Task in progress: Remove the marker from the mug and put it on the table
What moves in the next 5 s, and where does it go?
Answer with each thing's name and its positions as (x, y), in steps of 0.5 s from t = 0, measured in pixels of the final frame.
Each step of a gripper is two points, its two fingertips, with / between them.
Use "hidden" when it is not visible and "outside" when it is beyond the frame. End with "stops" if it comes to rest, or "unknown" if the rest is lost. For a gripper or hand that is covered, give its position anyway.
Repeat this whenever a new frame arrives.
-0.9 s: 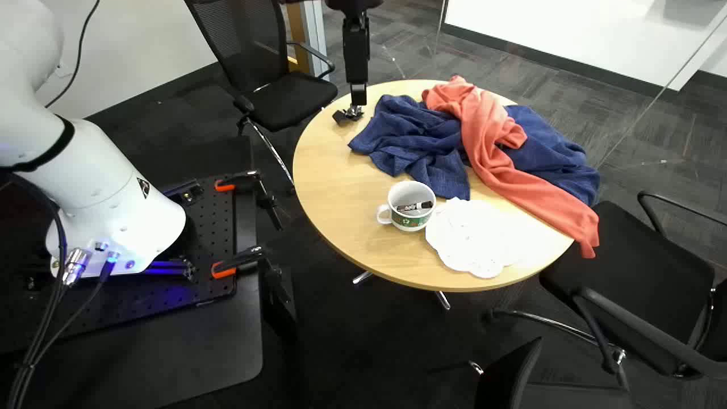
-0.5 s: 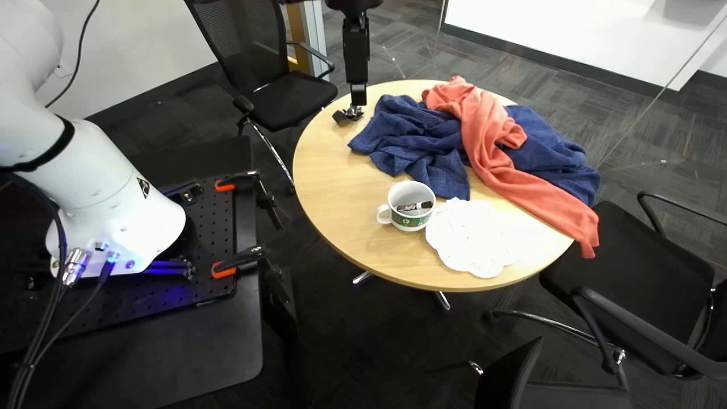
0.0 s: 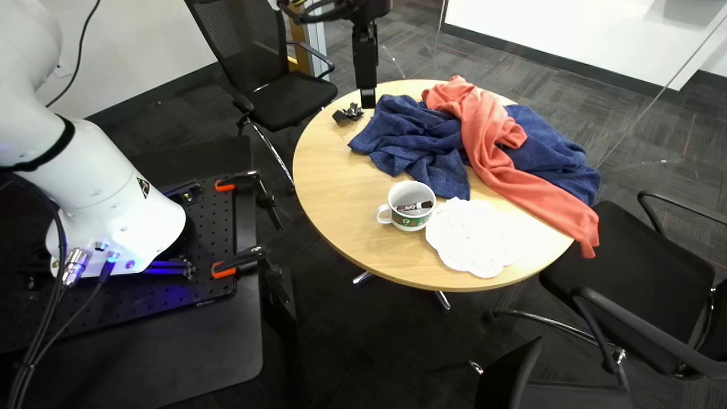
gripper: (371, 107)/(370, 79) (389, 136)/(392, 108) (393, 163)/(399, 136) (402, 177)/(410, 151) (403, 180)/(412, 153) (404, 192)/(413, 166) (407, 199)/(413, 182) (413, 207)/(419, 191) (418, 216)/(423, 201) (420, 213)/(421, 208) (428, 200)/(429, 195)

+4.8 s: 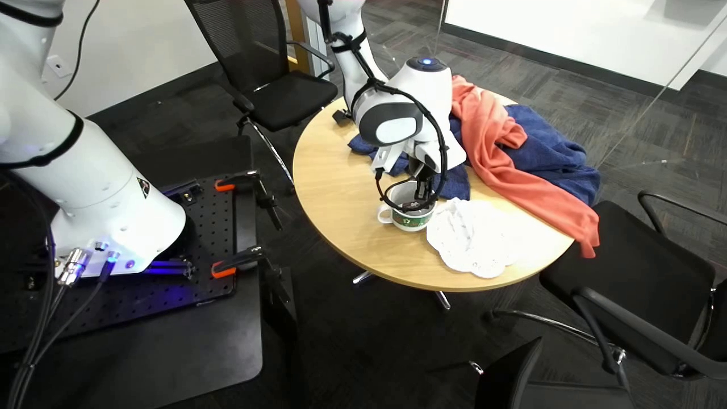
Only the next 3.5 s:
black and white marker: (416, 206) (405, 185) (394, 164) (369, 161) (356, 167) (358, 173) (361, 177) (361, 178)
gripper: (426, 208)/(427, 203) (425, 186)/(426, 180) (404, 165)/(404, 160) (377, 163)/(377, 158) (360, 171)/(360, 166) (364, 176)/(364, 171) (371, 178)/(370, 167) (375, 172)/(372, 152)

